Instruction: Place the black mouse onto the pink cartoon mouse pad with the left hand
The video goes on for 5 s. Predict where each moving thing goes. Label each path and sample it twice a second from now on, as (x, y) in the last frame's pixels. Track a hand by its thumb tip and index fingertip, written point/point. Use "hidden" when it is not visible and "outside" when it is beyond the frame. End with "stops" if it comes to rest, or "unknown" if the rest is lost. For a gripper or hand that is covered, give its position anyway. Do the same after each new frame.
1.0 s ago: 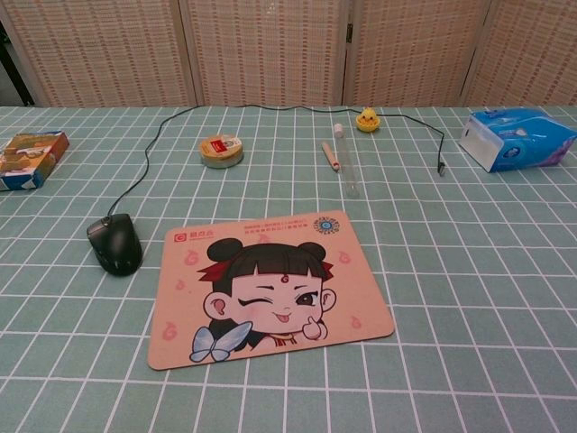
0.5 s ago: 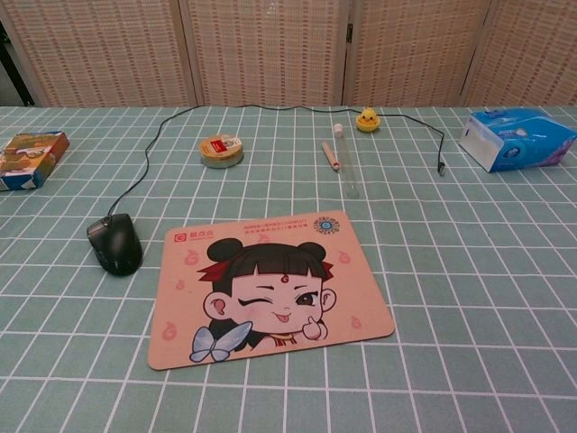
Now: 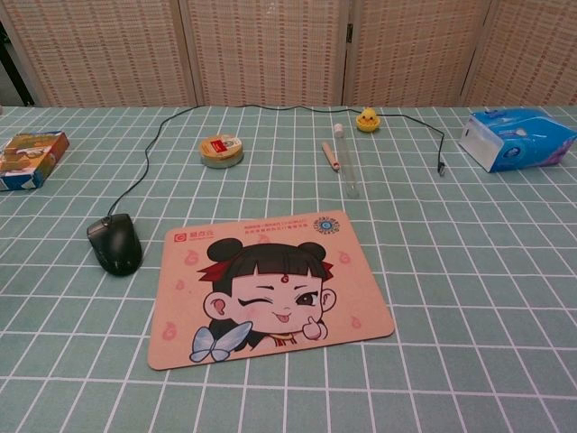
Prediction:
black wired mouse: (115, 244) (115, 244) (115, 244) (115, 244) (115, 244) (115, 244) (115, 244) (113, 245) (114, 246) (123, 245) (166, 246)
left robot hand: outside (5, 232)/(101, 158) (54, 240)/(150, 178) (81, 251)/(176, 198) (85, 258)/(173, 213) (86, 259)/(160, 220) (82, 261)/(149, 226) (83, 263)/(139, 231) (90, 263)/(138, 233) (98, 263)/(148, 233) (141, 264)/(192, 235)

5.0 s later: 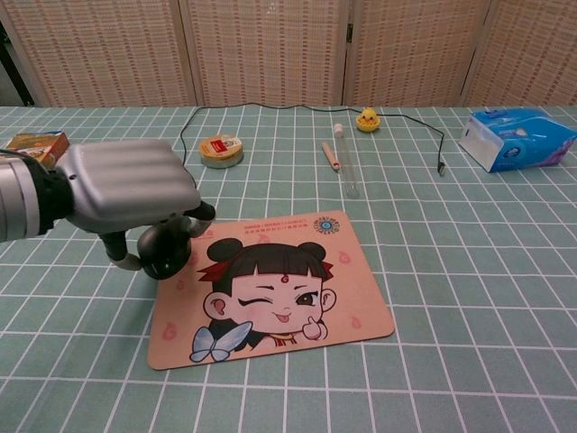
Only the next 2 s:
black wired mouse: (166, 246) (220, 263) (243, 279) (256, 286) (256, 286)
left robot hand: (141, 264)/(192, 235) (196, 281)/(247, 250) (206, 287)/(276, 249) (174, 268)/(264, 211) (134, 243)/(210, 176)

